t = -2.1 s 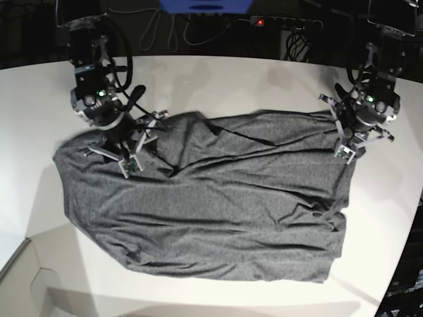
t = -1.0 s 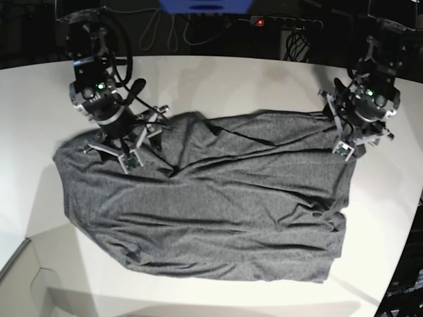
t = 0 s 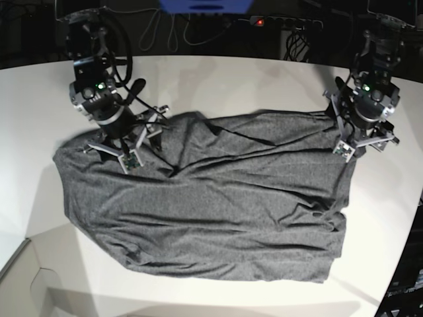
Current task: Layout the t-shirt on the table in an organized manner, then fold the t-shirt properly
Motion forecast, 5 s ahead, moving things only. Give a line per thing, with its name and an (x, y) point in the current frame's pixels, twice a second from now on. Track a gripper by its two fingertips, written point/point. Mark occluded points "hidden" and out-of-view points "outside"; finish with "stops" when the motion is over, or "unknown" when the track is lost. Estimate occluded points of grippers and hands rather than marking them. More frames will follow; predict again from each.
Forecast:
robot's left gripper: (362, 139)/(339, 123) (368, 139)/(346, 122) (369, 139)/(346, 122) (369, 139)/(346, 122) (372, 136)/(347, 116) (356, 130)/(333, 107) (360, 131)/(337, 109) (352, 126)/(342, 116) (347, 128)/(341, 122) (341, 125)/(340, 124) (341, 125)/(340, 124)
robot's right gripper: (158, 148)/(135, 159) (157, 144)/(133, 155) (157, 145)/(133, 156) (157, 145)/(133, 156) (157, 143)/(133, 154) (157, 143)/(134, 154) (157, 143)/(134, 154) (166, 131)/(143, 147) (159, 108)/(138, 127) (147, 97)/(129, 117) (155, 104)/(137, 124)

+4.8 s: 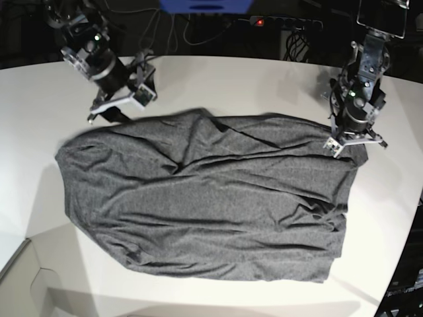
robot's right gripper: (153, 97)/(135, 118) (158, 113)/(140, 132) (158, 121)/(148, 133) (152, 131)/(150, 133) (141, 152)/(139, 153) (147, 132)/(137, 140) (165, 117)/(146, 135) (172, 118)/(155, 136) (174, 126)/(157, 143) (168, 132)/(166, 133) (159, 115)/(157, 117)

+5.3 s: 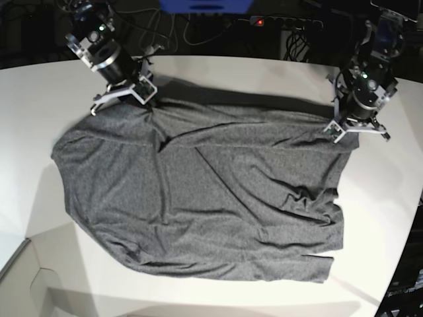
grey t-shirt: (205, 190) (205, 181) (205, 177) (204, 180) (202, 186) (200, 190) stops
robot's left gripper: (346, 121)/(345, 120) (354, 112)/(353, 111) (362, 106)/(361, 105) (357, 134)/(356, 133) (350, 155)/(350, 154) (347, 167)/(347, 166) (340, 165)/(339, 163) (341, 176)/(340, 175) (339, 171)/(338, 170) (349, 191)/(338, 173) (360, 208)/(346, 189)
robot's right gripper: (153, 105)/(151, 107) (154, 89)/(153, 91) (162, 81)/(161, 82) (162, 95)/(161, 96) (159, 123)/(157, 125) (162, 134)/(161, 136) (160, 143)/(158, 145) (157, 149)/(156, 151) (162, 147)/(150, 161) (135, 125)/(121, 137) (157, 117)/(143, 130)

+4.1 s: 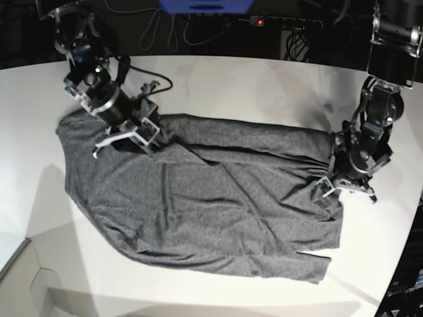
robot's left gripper: (341, 177)/(338, 171) (350, 197)/(338, 179) (352, 190)/(339, 170) (356, 160)/(342, 141) (364, 159)/(350, 141) (364, 159)/(350, 141) (366, 170)/(352, 151) (363, 167)/(349, 149) (363, 162)/(348, 145) stops
robot's right gripper: (158, 137)/(146, 151) (136, 118)/(123, 131) (166, 113)/(152, 127) (188, 134)/(176, 149) (187, 149)/(175, 163) (184, 177)/(172, 191) (159, 162)/(145, 176) (98, 119)/(84, 130) (101, 116)/(87, 126) (103, 108)/(89, 118) (95, 122)/(94, 123)

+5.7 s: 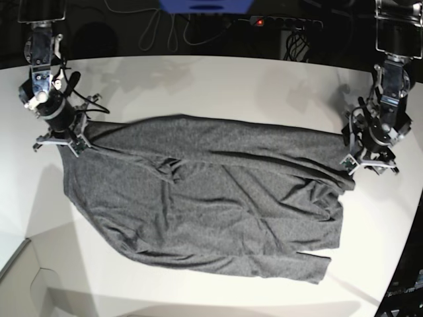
grey t-shirt: (202, 193) (202, 193) (202, 193) (202, 193) (202, 193) (202, 193) (202, 193) (205, 192) (208, 190) (208, 179) (211, 164)
robot's left gripper: (363, 162)/(349, 145) (361, 183)/(342, 158) (362, 157)/(344, 131) (352, 164)/(336, 141) (346, 160)/(335, 144) (337, 148)/(336, 148) (341, 146)/(340, 146) (350, 142)/(349, 142) (353, 134)/(353, 133) (362, 121)/(362, 121) (377, 98)/(377, 98)
robot's right gripper: (86, 143)/(85, 143) (80, 148)/(61, 159) (81, 133)/(61, 144) (81, 125)/(61, 135) (74, 122)/(54, 132) (65, 124)/(45, 134) (80, 107)/(60, 120) (90, 115)/(71, 129) (91, 121)/(88, 124) (84, 109)/(83, 110) (80, 90)/(78, 91)

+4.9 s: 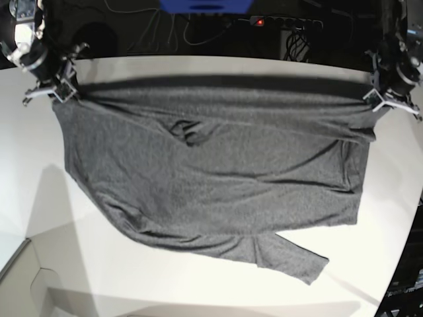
grey t-shirt: (211, 166) (211, 154) (211, 153) (214, 149) stops
robot's left gripper: (376, 101)/(376, 101) (378, 99)/(378, 98) (378, 98)/(378, 97) (383, 95)/(378, 88) (383, 101)/(375, 91) (396, 124)/(381, 108) (386, 182)/(365, 174) (369, 213)/(341, 213) (370, 210)/(343, 215) (358, 205)/(331, 210) (353, 205)/(339, 208)
robot's right gripper: (80, 97)/(78, 98) (86, 69)/(85, 70) (89, 64)/(87, 65) (89, 64)/(79, 72) (88, 70)/(77, 79) (83, 88)/(65, 101) (68, 151)/(47, 160) (74, 149)/(54, 159) (70, 148)/(49, 157) (65, 148)/(45, 156) (63, 148)/(43, 156)

